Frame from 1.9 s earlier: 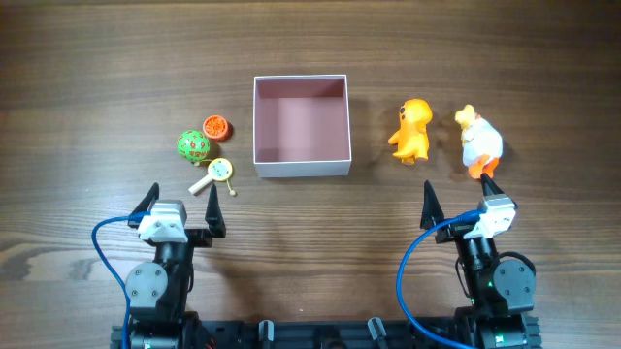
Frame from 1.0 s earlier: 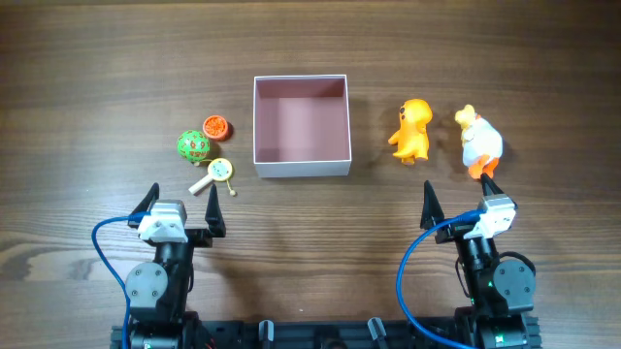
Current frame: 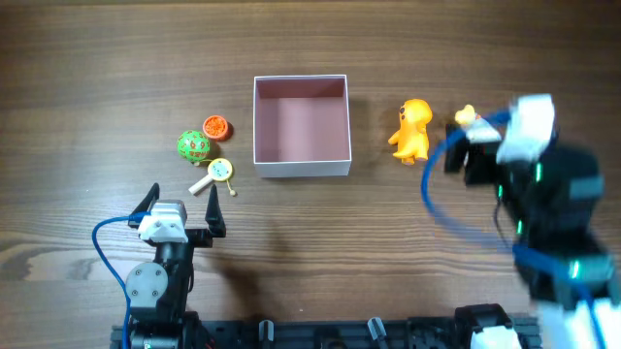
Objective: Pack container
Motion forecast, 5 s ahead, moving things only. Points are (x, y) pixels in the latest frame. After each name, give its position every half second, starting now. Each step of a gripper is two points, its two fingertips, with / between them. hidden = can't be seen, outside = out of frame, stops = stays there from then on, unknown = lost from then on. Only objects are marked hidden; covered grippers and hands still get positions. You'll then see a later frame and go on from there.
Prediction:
orange dinosaur toy: (411, 131) (411, 131) (411, 131) (365, 81) (322, 112) (320, 122) (324, 118) (328, 125) stops
robot's right gripper: (451, 122)/(513, 116) (400, 111)/(445, 111) (405, 136)/(428, 138) (395, 89)/(397, 89) (306, 118)/(308, 118) (320, 127)/(323, 127) (325, 122)/(334, 121) (318, 123)/(345, 118) (440, 86)/(488, 93) (480, 140)/(525, 159) (467, 146)/(496, 155)

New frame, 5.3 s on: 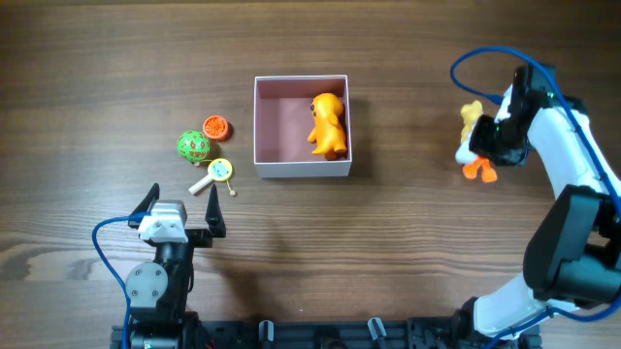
white plush duck: (477, 142) (351, 120) (277, 110) (279, 120) (281, 127) stops
robot's left gripper: (159, 185)/(212, 186) (159, 185)/(212, 186) (159, 185)/(212, 186) (159, 185)/(212, 186) (159, 185)/(212, 186) (159, 185)/(212, 186) (166, 184)/(216, 186) (152, 164)/(205, 153) (157, 138)/(207, 130) (167, 140)/(213, 135) (176, 147)/(220, 142)
robot's right gripper: (480, 150)/(482, 151) (309, 92)/(311, 91) (282, 129)/(285, 129) (265, 134)/(304, 129) (417, 79)/(474, 93) (440, 85)/(496, 102) stops

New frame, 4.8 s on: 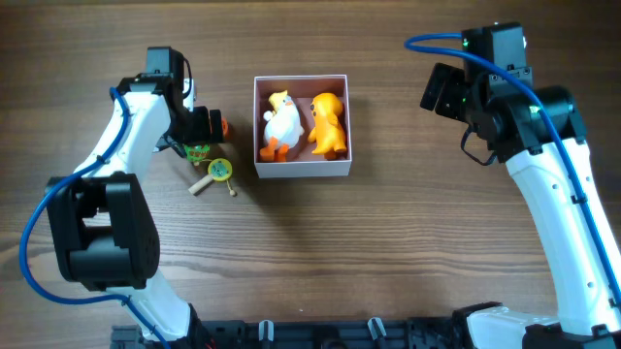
green patterned ball: (193, 145) (193, 146) (193, 147) (233, 127) (273, 107) (305, 91) hidden (298, 95) stops
robot's left gripper: (174, 142)/(219, 137) (178, 149)/(221, 144) (194, 146)/(200, 145) (188, 100)/(196, 100) (317, 84)/(324, 86) (298, 87)/(308, 90) (283, 84)/(323, 92) (204, 91)/(250, 85) (178, 121)/(222, 107) (195, 126)/(238, 120) (199, 128)/(238, 124)

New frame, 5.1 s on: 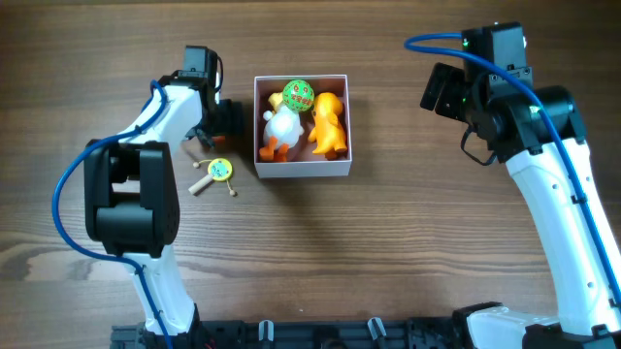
small round orange toy: (215, 127) (216, 129) hidden hidden hidden hidden (290, 156) stops
robot's left gripper: (200, 130)/(238, 126) (209, 129)/(230, 128) (204, 113)/(225, 111) (249, 96)/(270, 96) (308, 128)/(329, 134) (301, 134)/(322, 140) (287, 131)/(323, 142) (186, 172)/(240, 181) (192, 179)/(237, 190) (177, 166)/(218, 177) (188, 188)/(224, 197)

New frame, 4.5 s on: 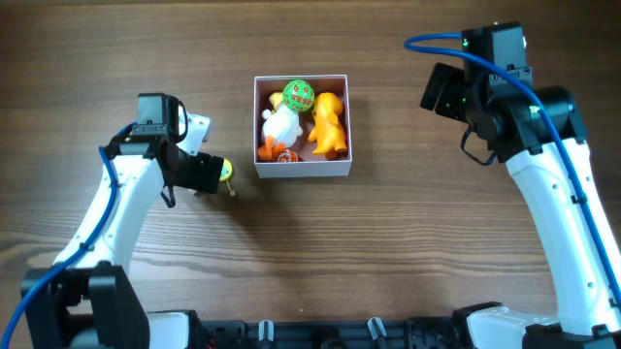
yellow rattle drum with wooden handle: (214, 175) (214, 175) (210, 170) (225, 148) (278, 114) (309, 103) (306, 125) (305, 133) stops
robot's left gripper: (177, 167)/(218, 177) (188, 188)/(223, 197) (201, 187)/(205, 188) (207, 135)/(209, 136) (312, 105)/(314, 106) (312, 119)/(314, 119) (290, 111)/(333, 120) (170, 68)/(218, 59) (143, 76)/(190, 62) stops
robot's right gripper: (440, 85)/(496, 102) (440, 85)/(496, 102) (440, 85)/(496, 102) (440, 85)/(496, 102) (440, 85)/(496, 102) (440, 85)/(496, 102) (440, 85)/(496, 102) (440, 85)/(496, 101) (440, 85)/(496, 102) (458, 81)/(519, 101) (609, 254)/outside

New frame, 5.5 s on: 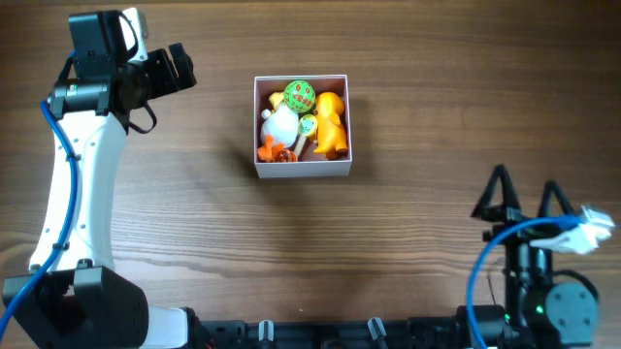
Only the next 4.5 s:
robot's left gripper: (143, 76)/(190, 62) (143, 76)/(190, 62) (143, 76)/(190, 62) (143, 76)/(190, 62) (140, 74)/(189, 60) (3, 164)/(101, 168) (63, 320)/(143, 325) (113, 180)/(178, 184) (157, 179)/(209, 180) (167, 182)/(219, 188)
robot's right gripper: (501, 165)/(549, 179) (451, 175)/(506, 173) (435, 182)/(489, 174) stops

